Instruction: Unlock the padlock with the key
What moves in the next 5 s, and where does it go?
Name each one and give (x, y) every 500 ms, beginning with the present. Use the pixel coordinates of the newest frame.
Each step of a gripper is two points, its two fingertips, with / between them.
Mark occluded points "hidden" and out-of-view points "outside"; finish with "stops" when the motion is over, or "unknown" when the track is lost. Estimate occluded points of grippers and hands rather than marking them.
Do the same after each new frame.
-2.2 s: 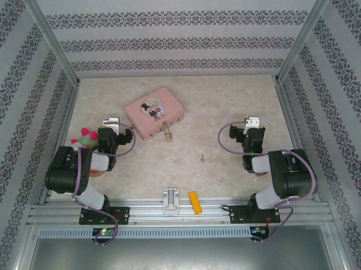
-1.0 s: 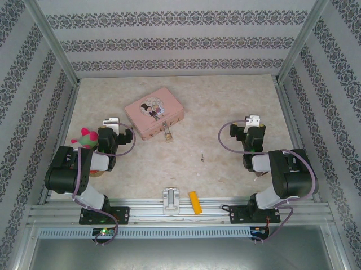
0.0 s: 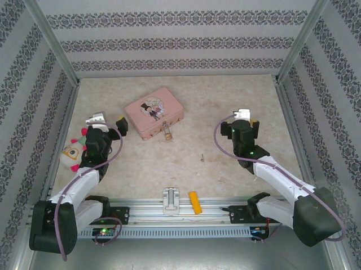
small silver key: (202, 158) (202, 158) hidden hidden hidden hidden hidden hidden (188, 150) hidden hidden
robot's left gripper: (102, 121)/(121, 118) (126, 126)/(145, 125) (125, 128)/(144, 126) (126, 131)/(145, 129) (127, 131)/(145, 129) (127, 131)/(145, 129) (128, 129)/(147, 128) (140, 123)/(157, 127) (167, 132)/(173, 142) (170, 131)/(177, 143) (155, 125)/(170, 137)
robot's right gripper: (228, 120)/(250, 121) (209, 143)/(230, 141) (200, 153)/(217, 151) (198, 158)/(208, 157) (201, 161)/(206, 160) (203, 160)/(204, 160) (203, 154)/(203, 154) (197, 142)/(197, 142) (190, 134)/(190, 134) (189, 131)/(190, 131) (191, 140)/(199, 141)

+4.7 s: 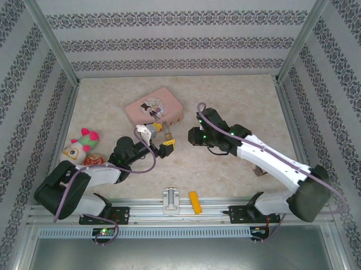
small silver key: hidden hidden hidden hidden hidden hidden hidden (181, 136) (178, 133) (176, 131) (176, 130)
robot's left gripper: (162, 127)/(175, 140) (152, 126)/(168, 136) (149, 126)/(166, 136) (149, 127)/(166, 137) (147, 124)/(165, 134) (150, 123)/(167, 134) (161, 124)/(173, 139) (168, 127)/(177, 143) (172, 126)/(179, 144) (176, 124)/(181, 138) (179, 124)/(182, 134)
robot's right gripper: (191, 136)/(195, 136) (194, 138)/(200, 139) (190, 136)/(195, 136) (190, 137)/(193, 136) (191, 134)/(191, 134) (188, 130)/(188, 130) (186, 127)/(186, 127) (181, 135)/(181, 135) (180, 138)/(180, 138) (177, 132)/(177, 132) (178, 131)/(178, 131)

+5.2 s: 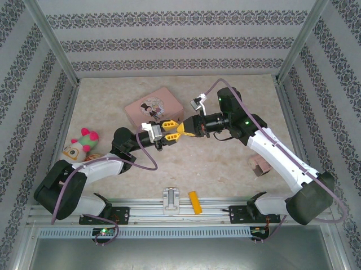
robot's left gripper: (179, 125)/(181, 133) (181, 130)/(182, 132) (181, 131)/(181, 131) (177, 133)/(177, 133) (170, 131)/(170, 131) (169, 131)/(169, 131) (169, 131)/(169, 131) (168, 130)/(169, 133) (166, 127)/(170, 137) (170, 130)/(172, 137) (174, 127)/(175, 132)
robot's right gripper: (178, 131)/(178, 131) (179, 132)/(179, 132) (180, 131)/(180, 131) (184, 128)/(187, 129) (182, 130)/(187, 129) (173, 130)/(178, 128) (168, 132)/(172, 130) (170, 130)/(170, 130) (179, 130)/(179, 130) stops

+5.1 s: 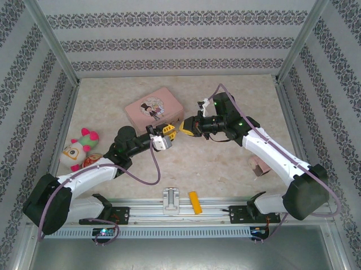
small silver key: (177, 130) (177, 129) (175, 124) hidden (168, 144) (168, 147) stops
robot's left gripper: (174, 127)/(176, 131) (175, 129)/(175, 129) (172, 122)/(172, 122) (169, 139)/(169, 139) (166, 148)/(166, 148) (166, 151)/(166, 151) stops
robot's right gripper: (180, 129)/(180, 129) (180, 128)/(180, 128) (190, 125)/(196, 128) (186, 132)/(196, 129) (173, 143)/(182, 137) (172, 149)/(180, 141) (168, 150)/(175, 141) (171, 143)/(179, 137) (182, 133)/(189, 130) (177, 144)/(181, 140) (168, 147)/(170, 145)

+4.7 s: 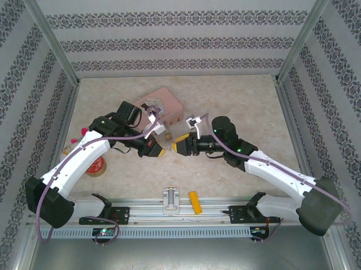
small silver key: (168, 150) (167, 150) (167, 149) (175, 145) (194, 139) (206, 139) (211, 140) (211, 141) (211, 141) (210, 141) (197, 151)
robot's left gripper: (164, 153)/(164, 153) (164, 153)/(164, 153) (164, 153)/(164, 153) (160, 145)/(167, 154) (144, 130)/(161, 132) (156, 136)/(175, 135) (161, 130)/(176, 127) (159, 136)/(170, 134) (162, 136)/(170, 135) (164, 136)/(169, 135) (168, 142)/(172, 141)
robot's right gripper: (172, 146)/(175, 142) (168, 148)/(169, 146) (168, 148)/(168, 147) (175, 145)/(175, 144) (195, 138)/(195, 138) (209, 139)/(209, 139) (214, 141)/(214, 141) (214, 141)/(214, 141) (214, 141)/(214, 141) (213, 141)/(213, 141) (199, 150)/(200, 150)

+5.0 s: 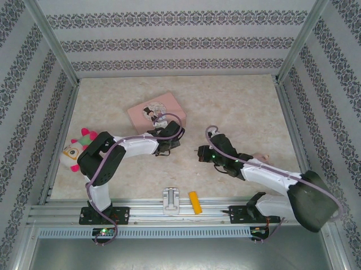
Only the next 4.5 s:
small silver key: (197, 151) (186, 145) (185, 143) (185, 140) (185, 138) (185, 138) (186, 138) (191, 139) (195, 139) (197, 138)
robot's left gripper: (168, 142)/(172, 141) (174, 142)/(178, 139) (177, 139)/(180, 136) (179, 136)/(182, 132) (180, 135)/(182, 132) (180, 135)/(183, 131) (181, 134)/(183, 131) (184, 132)/(184, 131) (181, 133)/(186, 126) (177, 132)/(184, 125)
robot's right gripper: (199, 150)/(199, 150) (188, 144)/(188, 144) (189, 141)/(189, 141) (187, 142)/(187, 142) (188, 139)/(188, 139) (188, 139)/(188, 139) (189, 139)/(189, 139) (191, 139)/(192, 139) (199, 139)/(200, 139) (199, 140)/(199, 140)

